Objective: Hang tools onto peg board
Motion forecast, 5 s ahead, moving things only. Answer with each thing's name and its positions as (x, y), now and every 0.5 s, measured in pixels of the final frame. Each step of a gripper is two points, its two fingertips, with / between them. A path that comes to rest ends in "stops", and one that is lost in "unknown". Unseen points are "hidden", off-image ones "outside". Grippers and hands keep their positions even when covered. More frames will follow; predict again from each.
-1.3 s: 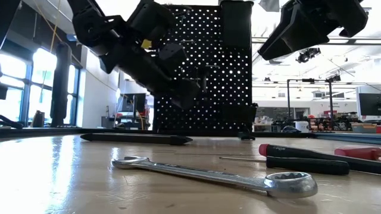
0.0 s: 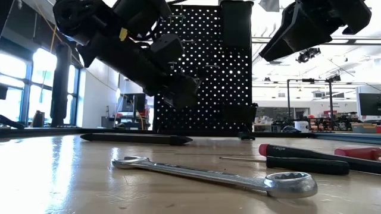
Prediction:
robot's left gripper: (179, 89)/(193, 96) (181, 85)/(195, 93) (183, 81)/(197, 88) (183, 79)/(198, 85) (184, 78)/(198, 85) (184, 55)/(193, 64) (146, 47)/(144, 50) (118, 64)/(108, 61) (144, 40)/(135, 27) (160, 62)/(141, 53) (169, 104)/(140, 103)
robot's right gripper: (265, 59)/(262, 55) (265, 68)/(263, 64) (256, 62)/(255, 59) (255, 59)/(254, 58) (255, 59)/(254, 58) (256, 60)/(254, 58) (256, 60)/(254, 58) (256, 60)/(254, 58) (264, 63)/(258, 64) outside/(275, 18) (346, 42)/(289, 70)

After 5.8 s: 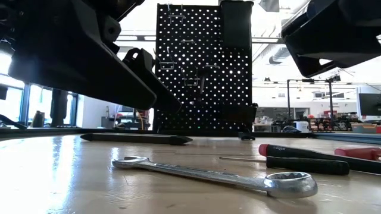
silver combination wrench: (214, 177) (214, 177) (214, 177) (214, 177) (219, 168) (220, 167) (221, 167) (221, 166) (221, 161) (199, 80) (175, 40)
robot's left gripper: (180, 95)/(154, 86) (182, 97)/(158, 91) (182, 120)/(153, 120) (183, 117)/(150, 113) (178, 124)/(142, 125) (178, 138)/(159, 142) (172, 141)/(157, 144) (172, 140)/(158, 143) (174, 132)/(161, 134) (176, 74)/(167, 70) (153, 25)/(150, 24)
robot's right gripper: (342, 19)/(296, 47) (341, 68)/(292, 82) (342, 115)/(291, 117) (305, 179)/(271, 166) (292, 200)/(290, 199) (292, 201)/(291, 200) (292, 202)/(291, 202) (291, 200)/(290, 200) (295, 182)/(294, 181) (309, 44)/(308, 44) outside

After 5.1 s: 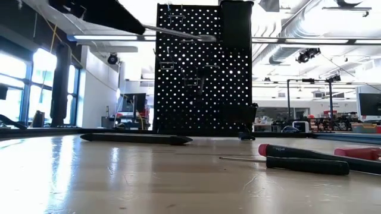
silver combination wrench: (170, 32) (146, 17) (139, 19) (152, 12) hidden hidden hidden hidden (149, 6) stops
robot's left gripper: (147, 23)/(147, 24) (127, 7)/(132, 11) (123, 10)/(128, 13) outside outside outside outside outside (136, 2)/(140, 5) (137, 0)/(142, 3) outside/(141, 2)
robot's right gripper: outside outside outside outside outside outside outside outside (343, 0)/(342, 1) (341, 12)/(340, 12) (339, 20)/(339, 20)

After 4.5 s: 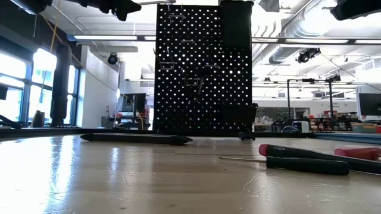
silver combination wrench: (151, 3) (150, 4) (149, 5) (151, 13) (155, 24) (167, 30) (161, 29) (164, 29) (168, 29) (171, 30) (173, 29)
robot's left gripper: (137, 0)/(142, 3) outside/(141, 2) outside/(139, 2) (137, 8)/(141, 11) (146, 29)/(151, 34) (152, 46)/(157, 53) (150, 49)/(154, 55) (129, 60)/(122, 58) (14, 100)/outside outside outside
robot's right gripper: (341, 12)/(340, 12) (339, 20)/(339, 20) (338, 21)/(337, 21) (330, 25)/(329, 25) (322, 29)/(322, 29) (323, 30)/(323, 30) (344, 47)/(343, 47) outside/(365, 57) (338, 84)/(308, 90) (326, 79)/(298, 85) (324, 77)/(296, 82)

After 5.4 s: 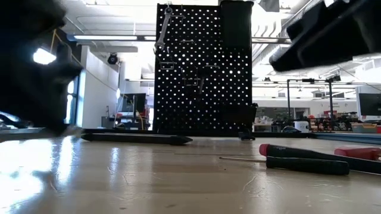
silver combination wrench: (33, 134) (100, 105) (151, 34) hidden hidden hidden hidden hidden hidden hidden hidden
robot's left gripper: (67, 120)/(66, 120) (133, 82)/(133, 82) outside outside outside outside outside outside outside outside outside
robot's right gripper: (302, 59)/(279, 67) (272, 51)/(259, 59) (222, 38)/(220, 47) outside outside outside outside outside outside outside outside

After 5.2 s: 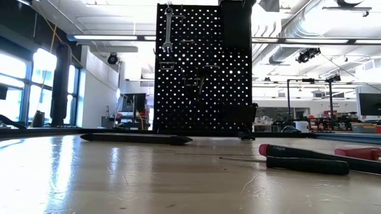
robot's right gripper: outside outside (175, 2)/(175, 2) (180, 7)/(180, 7) outside outside outside outside outside outside outside

